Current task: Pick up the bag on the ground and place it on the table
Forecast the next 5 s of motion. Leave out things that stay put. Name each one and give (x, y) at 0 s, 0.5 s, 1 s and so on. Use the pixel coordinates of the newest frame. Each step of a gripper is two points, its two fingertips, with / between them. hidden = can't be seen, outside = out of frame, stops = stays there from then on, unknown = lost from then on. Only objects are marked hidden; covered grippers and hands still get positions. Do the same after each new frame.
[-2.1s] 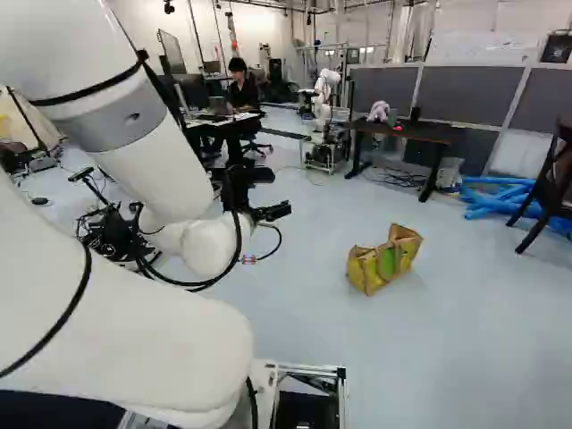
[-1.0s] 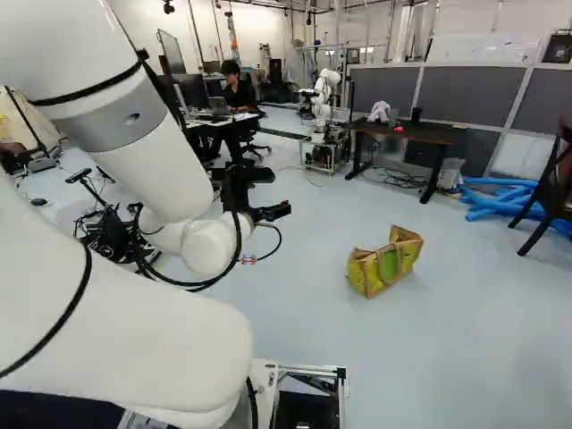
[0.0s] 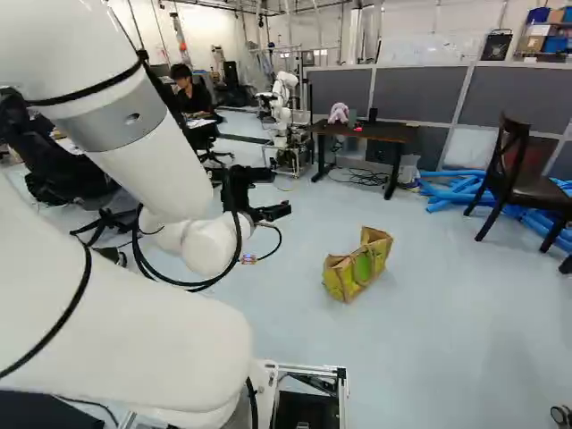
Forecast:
yellow-green burlap tote bag: (357, 265) (347, 270) (341, 276) (340, 285) (328, 292) (317, 302) (313, 310) stops
black robot gripper: (290, 211)/(287, 203) (290, 211)/(287, 203) (290, 211)/(287, 203) (290, 211)/(287, 203) (290, 211)/(287, 203) (290, 211)/(287, 203) (291, 210)/(287, 202) (293, 209)/(290, 202) (298, 212)/(295, 205) (302, 216)/(300, 209) (308, 226)/(307, 219)

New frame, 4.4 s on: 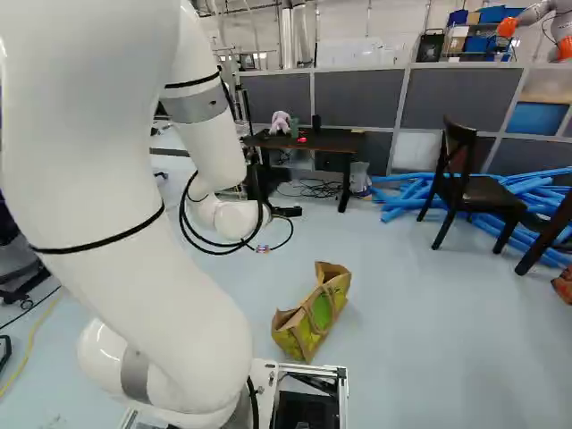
black robot gripper: (301, 214)/(299, 207) (307, 224)/(306, 217) (313, 234)/(313, 227) (319, 245)/(320, 238) (323, 254)/(325, 247) (323, 261)/(326, 254) (323, 269)/(326, 262) (322, 278)/(324, 271) (322, 286)/(324, 279) (320, 292)/(323, 285) (323, 298)/(325, 291)

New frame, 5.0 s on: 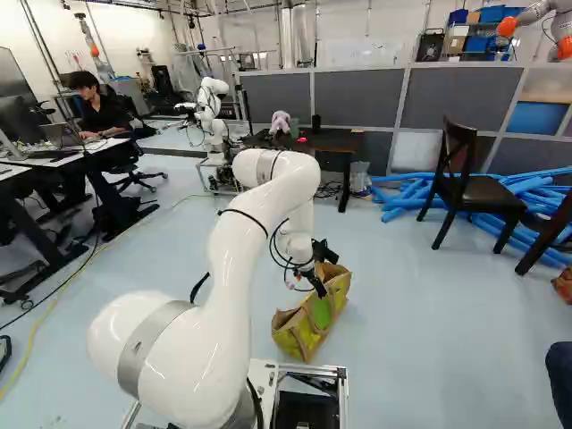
yellow-green burlap tote bag: (312, 312) (312, 312) (312, 312) (312, 313) (313, 314) (312, 314) (310, 311) (307, 306) (302, 302) (296, 300) (289, 298)
black robot gripper: (323, 298)/(325, 291) (325, 303)/(324, 296) (326, 308)/(323, 300) (324, 309)/(321, 302) (320, 306)/(317, 302) (317, 304)/(315, 301) (315, 299)/(314, 297) (311, 295)/(310, 293) (306, 291)/(304, 289) (300, 288)/(299, 286) (294, 286)/(292, 284)

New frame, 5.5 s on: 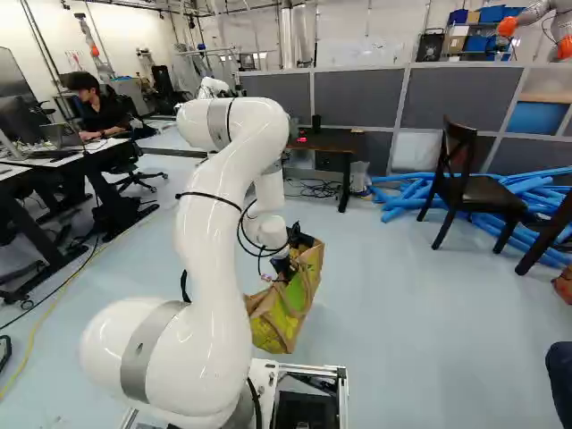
yellow-green burlap tote bag: (282, 297) (279, 297) (276, 297) (275, 291) (275, 286) (274, 279) (273, 272) (270, 267) (266, 262) (261, 257) (257, 250)
black robot gripper: (288, 284)/(286, 282) (283, 284)/(282, 282) (280, 283)/(278, 281) (281, 276)/(278, 274) (281, 269)/(279, 268) (281, 263)/(278, 261) (281, 256)/(278, 254) (279, 249)/(276, 247) (276, 243)/(273, 241) (272, 237)/(269, 235) (269, 230)/(266, 228)

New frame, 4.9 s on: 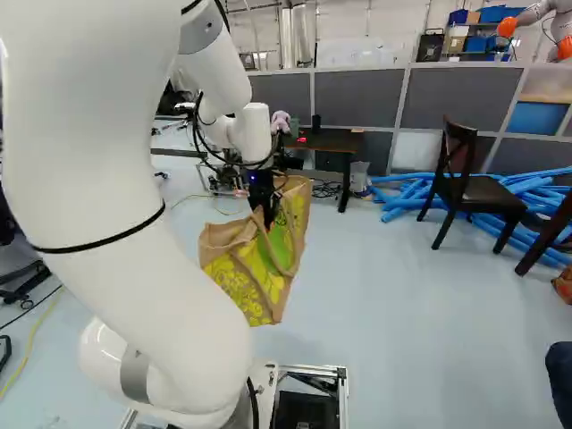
yellow-green burlap tote bag: (257, 253) (255, 241) (252, 228) (250, 218) (247, 207) (243, 198) stops
black robot gripper: (269, 232)/(266, 231) (268, 221)/(265, 220) (267, 210)/(264, 209) (265, 199)/(263, 198) (263, 188)/(261, 186) (262, 180)/(259, 178) stops

